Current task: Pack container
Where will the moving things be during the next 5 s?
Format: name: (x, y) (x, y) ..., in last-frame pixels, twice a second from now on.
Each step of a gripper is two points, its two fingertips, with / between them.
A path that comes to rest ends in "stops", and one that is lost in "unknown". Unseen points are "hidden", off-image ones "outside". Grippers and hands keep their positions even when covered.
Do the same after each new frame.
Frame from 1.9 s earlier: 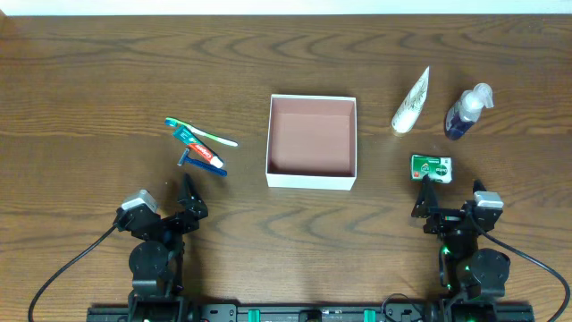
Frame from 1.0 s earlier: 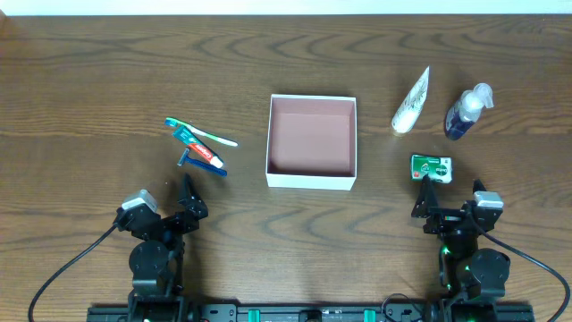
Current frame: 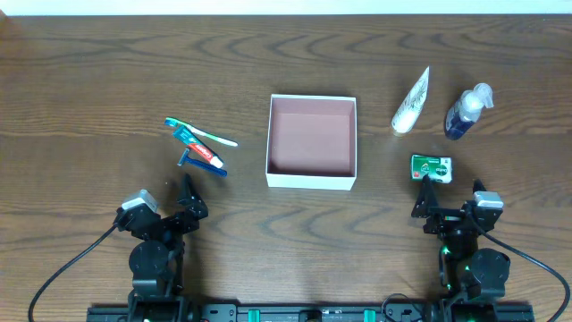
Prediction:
white cosmetic tube: (411, 104) (411, 104) (411, 104) (411, 104) (411, 104) (411, 104) (412, 103) (417, 102) (410, 99) (375, 90) hidden
robot's right gripper: (427, 176)/(473, 181) (427, 176)/(473, 181) (402, 184)/(444, 177) (410, 137)/(458, 131) (406, 74)/(451, 73) (412, 79)/(448, 81) (409, 89)/(432, 91) (423, 87)/(424, 87) (431, 79)/(431, 79) (364, 85)/(365, 85) (304, 105)/(305, 105)

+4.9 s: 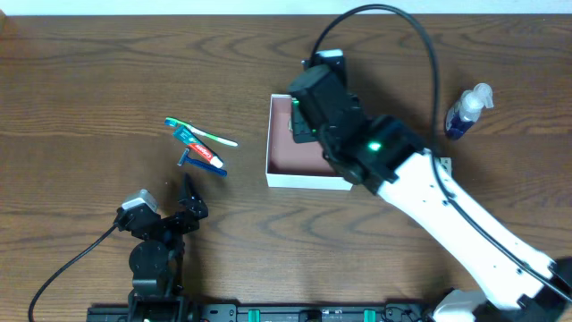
robot's right gripper: (310, 101)/(311, 101) (293, 107)/(294, 107) (291, 98)/(292, 98) (287, 97)/(288, 97) (282, 100)/(291, 101) (273, 93)/(307, 96) (276, 84)/(310, 86) (272, 71)/(310, 72) (317, 30)/(370, 33) (463, 53)/(514, 78) (480, 71)/(526, 92)

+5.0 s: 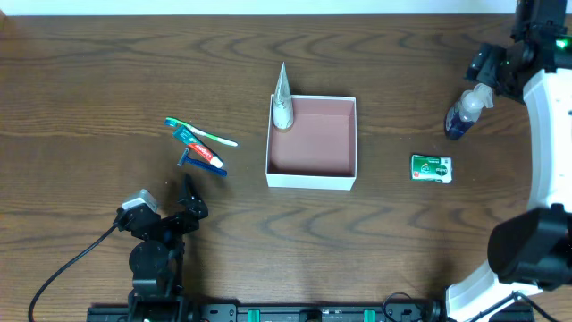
pump bottle with blue liquid: (467, 112) (467, 112) (467, 112) (466, 111) (465, 111) (463, 109) (465, 104) (443, 98) (380, 101) (340, 108) (318, 107)
robot's right gripper: (480, 71)/(526, 92) (464, 79)/(507, 91) (463, 90)/(503, 99) (464, 88)/(491, 94) (470, 90)/(481, 92) (467, 89)/(477, 91) (477, 72)/(489, 74) (444, 63)/(456, 64) (379, 54)/(383, 54) (334, 60)/(339, 59) (311, 59)/(316, 58)

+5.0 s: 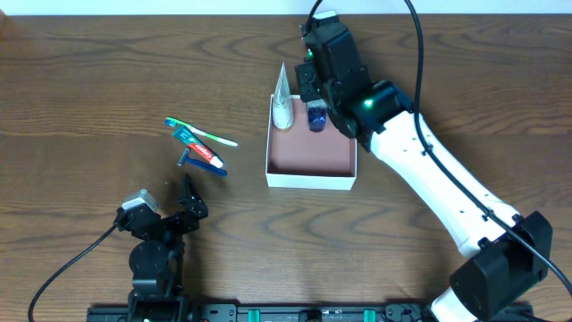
pump bottle with blue liquid: (316, 106) (309, 112) (305, 115) (305, 120) (306, 119) (304, 120) (304, 127) stops
robot's right gripper: (310, 59)/(315, 58) (301, 70)/(305, 68) (298, 75)/(302, 74) (296, 81)/(301, 80) (298, 82)/(303, 80) (295, 83)/(300, 82) (290, 81)/(306, 77) (295, 74)/(316, 69) (323, 94)/(352, 90) (323, 127)/(351, 121) (316, 140)/(341, 137)

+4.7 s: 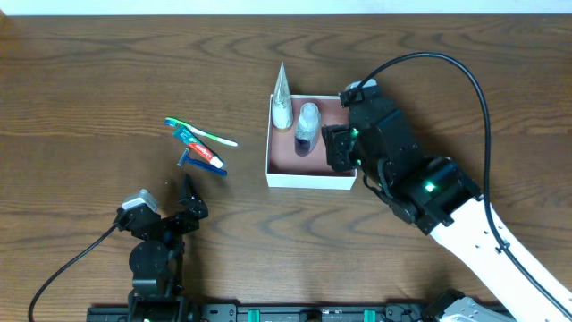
pump bottle with blue liquid: (307, 129) (307, 129) (307, 129) (307, 129) (307, 128) (312, 119) (313, 115) stops
robot's right gripper: (323, 129)/(351, 124) (312, 145)/(336, 142) (304, 146)/(326, 143) (305, 142)/(333, 138) (303, 144)/(332, 139) (310, 133)/(339, 129) (310, 127)/(339, 121) (299, 127)/(327, 119) (292, 128)/(320, 116) (291, 130)/(319, 116) (309, 132)/(316, 129)

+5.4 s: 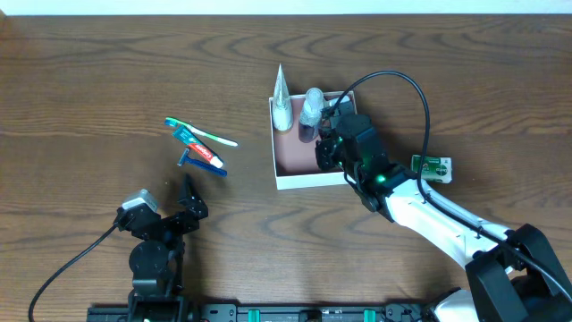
robot's right gripper: (321, 130)/(321, 130) (330, 118)/(330, 118) (330, 111)/(330, 111) (328, 110)/(328, 110) (319, 108)/(319, 108) (315, 109)/(315, 109) (311, 106)/(329, 103) (349, 83)/(386, 82) (440, 126)/(485, 152) (446, 148)/(479, 179) (430, 163)/(457, 196)

